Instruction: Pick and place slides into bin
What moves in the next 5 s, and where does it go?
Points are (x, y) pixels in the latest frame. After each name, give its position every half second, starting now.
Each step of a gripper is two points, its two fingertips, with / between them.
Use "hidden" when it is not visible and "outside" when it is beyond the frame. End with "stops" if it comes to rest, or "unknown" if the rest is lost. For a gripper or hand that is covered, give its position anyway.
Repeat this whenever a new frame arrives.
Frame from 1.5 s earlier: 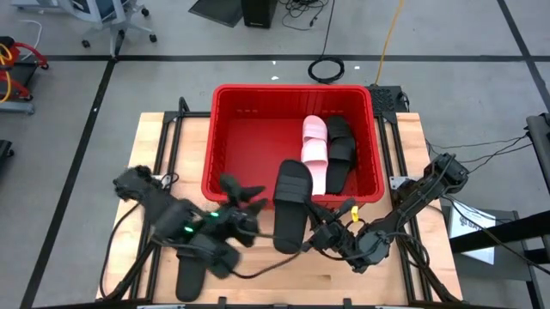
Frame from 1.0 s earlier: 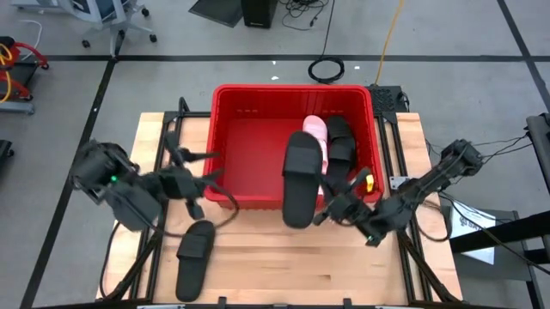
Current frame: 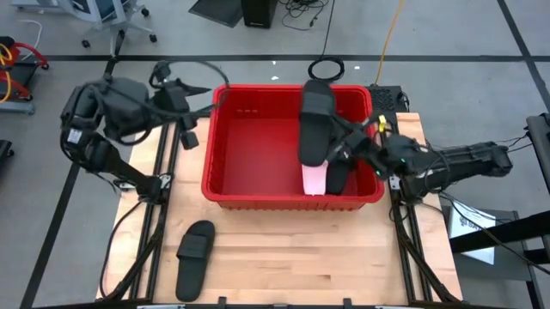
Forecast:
black slide sandal: (316, 124) (304, 126) (292, 129) (290, 134) (289, 140) (287, 144) (289, 141) (290, 140) (289, 142) stops
robot's left gripper: (210, 90)/(215, 104) (237, 84)/(240, 97) (246, 90)/(249, 102) (235, 93)/(239, 103) (234, 95)/(239, 105) (234, 95)/(239, 105) (234, 96)/(239, 106) (234, 96)/(239, 106) (234, 96)/(239, 106) (234, 97)/(239, 107) (237, 102)/(241, 112)
robot's right gripper: (331, 113)/(331, 113) (317, 105)/(317, 105) (302, 114)/(302, 114) (304, 114)/(304, 114) (296, 121)/(296, 121) (293, 130)/(293, 130) (296, 124)/(297, 123) (295, 126)/(298, 121) (290, 130)/(297, 120) (291, 128)/(297, 119) (285, 128)/(291, 118)

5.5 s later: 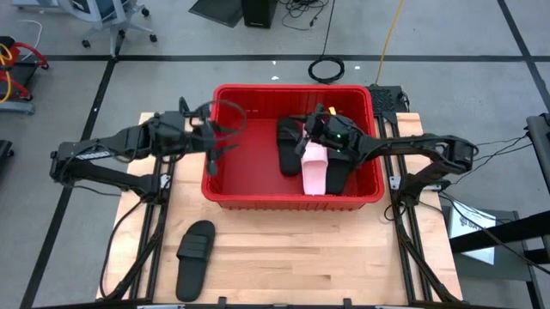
robot's left gripper: (238, 131)/(240, 143) (231, 168)/(230, 180) (224, 229)/(218, 240) (208, 283)/(199, 293) (193, 267)/(187, 277) (192, 262)/(187, 271) (189, 261)/(185, 270) (193, 255)/(189, 263) (185, 235)/(182, 243) (186, 236)/(186, 238) (195, 244)/(195, 245)
robot's right gripper: (283, 126)/(289, 116) (277, 150)/(281, 138) (276, 181)/(277, 166) (279, 201)/(278, 186) (281, 211)/(279, 196) stops

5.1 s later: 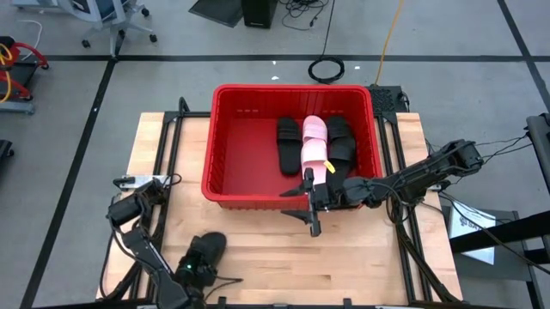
black slide sandal: (198, 267) (204, 268) (219, 238) (239, 196) (245, 189) (251, 191) (255, 191) (256, 189) (256, 188) (262, 177) (288, 144)
robot's left gripper: (197, 248)/(197, 248) (205, 253)/(205, 253) (217, 226)/(217, 226) (240, 178)/(240, 178) (246, 175)/(246, 175) (255, 175)/(255, 175) (261, 172)/(261, 173) (261, 171)/(261, 171) (257, 176)/(256, 177) (237, 165)/(236, 173) (217, 139)/(220, 149)
robot's right gripper: (280, 210)/(279, 195) (295, 238)/(289, 222) (294, 231)/(288, 215) (289, 196)/(287, 184) (286, 185)/(285, 173) (282, 182)/(281, 172) (270, 194)/(268, 184) (266, 194)/(265, 188) (267, 190)/(267, 190) (282, 177)/(282, 177) (309, 143)/(309, 143)

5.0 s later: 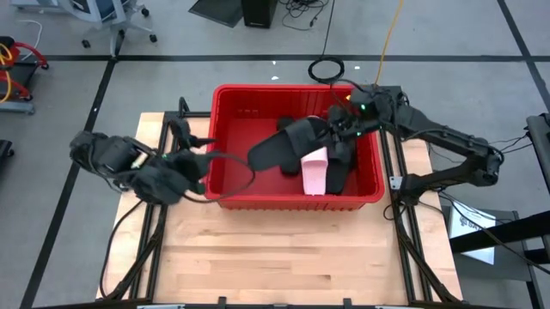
black slide sandal: (288, 144) (297, 132) (299, 146) (295, 159) (286, 165) (285, 168) stops
robot's left gripper: (217, 139)/(220, 149) (217, 104)/(222, 115) (212, 73)/(219, 84) (221, 71)/(226, 82) (226, 72)/(231, 83) (226, 72)/(231, 83) (226, 71)/(231, 82) (226, 72)/(231, 82) (222, 68)/(228, 79) (202, 69)/(208, 81) (194, 91)/(199, 102)
robot's right gripper: (309, 143)/(309, 143) (314, 123)/(314, 123) (316, 135)/(316, 135) (308, 149)/(308, 149) (297, 160)/(297, 160) (294, 159)/(293, 158) (298, 156)/(294, 152) (301, 153)/(296, 144) (299, 133)/(294, 121) (305, 111)/(305, 96) (312, 104)/(315, 90)

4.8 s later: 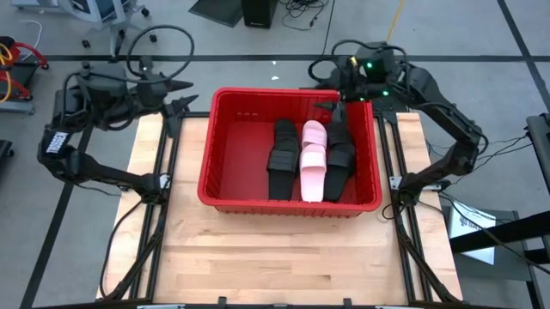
robot's left gripper: (194, 83)/(199, 94) (200, 102)/(203, 113) (212, 122)/(214, 132) (215, 146)/(216, 157) (217, 158)/(218, 168) (200, 159)/(200, 169) (191, 157)/(192, 167) (193, 159)/(194, 169) (192, 153)/(194, 162) (198, 163)/(199, 172) (205, 180)/(203, 189)
robot's right gripper: (312, 105)/(314, 90) (311, 126)/(310, 113) (329, 153)/(325, 139) (356, 182)/(347, 166) (363, 199)/(353, 183) (379, 201)/(369, 185) (388, 203)/(381, 186) (377, 200)/(371, 183) (362, 187)/(359, 171) stops

